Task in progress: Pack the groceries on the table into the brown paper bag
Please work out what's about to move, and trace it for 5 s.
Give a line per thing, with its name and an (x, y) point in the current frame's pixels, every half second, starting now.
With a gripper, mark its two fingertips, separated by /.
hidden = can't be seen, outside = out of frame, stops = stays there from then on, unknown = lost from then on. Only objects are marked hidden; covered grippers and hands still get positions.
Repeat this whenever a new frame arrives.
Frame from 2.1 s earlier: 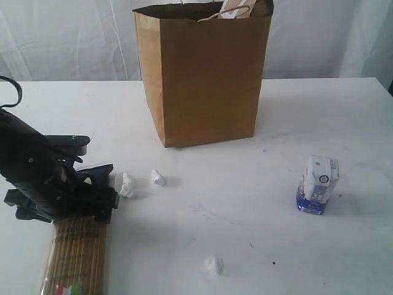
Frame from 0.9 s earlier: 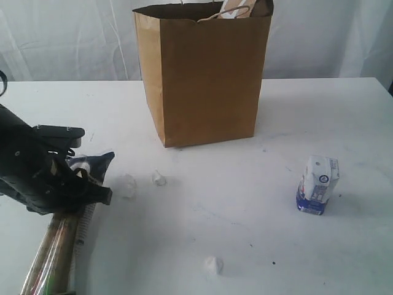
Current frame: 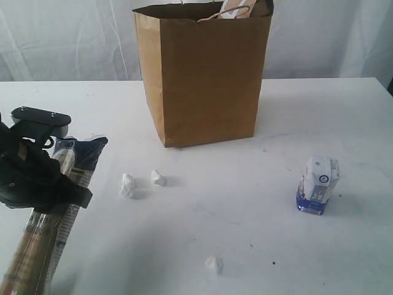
spaghetti packet: (50, 221) (54, 186) (36, 149) (28, 99) (22, 48) (30, 11) (98, 8) (122, 2) (138, 3) hidden (159, 6)
robot's left gripper: (45, 202)/(70, 205) (33, 163)/(55, 163) (21, 130)/(37, 123) (17, 103)/(30, 94) outside/(0, 7) outside outside outside outside outside outside

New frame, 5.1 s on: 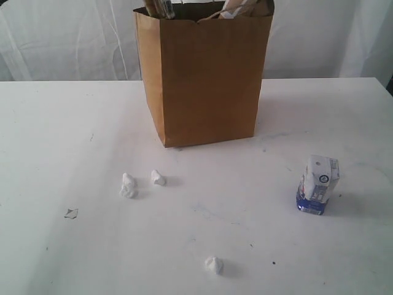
spaghetti packet: (159, 6) (160, 21) (178, 67) (181, 69) stops
robot's left gripper: outside outside outside outside outside (22, 27)/(24, 26) outside outside outside outside outside

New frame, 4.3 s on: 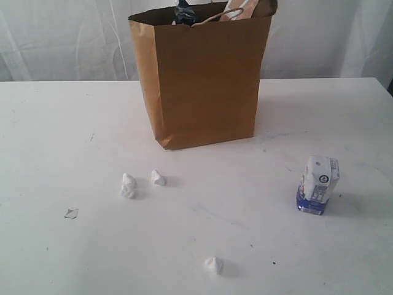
blue and white carton: (317, 185) (317, 185) (317, 185) (317, 185) (315, 184) (313, 184) (312, 184) (311, 184) (313, 178) (314, 119) hidden
robot's right gripper: outside outside outside (376, 131)/(384, 132) (316, 135)/(365, 126) (294, 153)/(339, 153) (277, 177)/(319, 178) (284, 183)/(326, 184) (302, 191)/(326, 192) (306, 114)/(331, 114) outside

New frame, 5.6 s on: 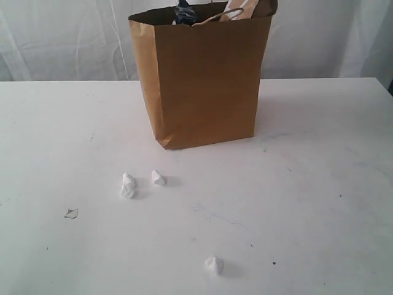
blue and white carton: hidden hidden (234, 8) (231, 12) (228, 16) (226, 19) stops
robot's right gripper: outside outside outside outside outside outside outside outside outside outside (291, 151)/(291, 151)

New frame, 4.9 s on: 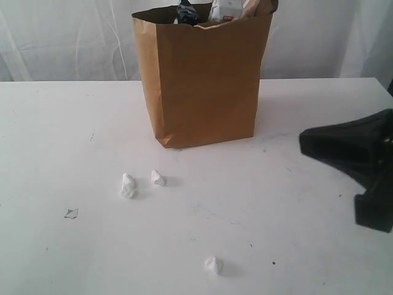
small white lump: (214, 265) (214, 265) hidden (214, 265) (212, 263) (211, 262) (201, 144) (193, 49) hidden hidden hidden
robot's right gripper: (304, 138)/(304, 138) (222, 240)/(238, 214) (198, 270)/(210, 232) (209, 273)/(220, 238) (213, 275)/(222, 248) (217, 269)/(219, 262) (210, 233)/(211, 231) (203, 26)/(205, 25) outside outside (188, 1)/(190, 1)

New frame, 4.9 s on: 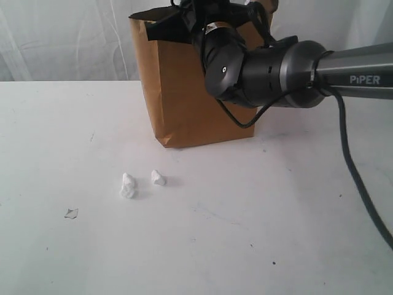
robot's left gripper: outside outside outside outside outside outside outside outside outside (95, 153)/(97, 153) (122, 147)/(149, 151)
robot's right gripper: (188, 0)/outside (184, 2)/outside (185, 1)/outside outside (263, 14)/(263, 14) outside outside outside outside outside outside

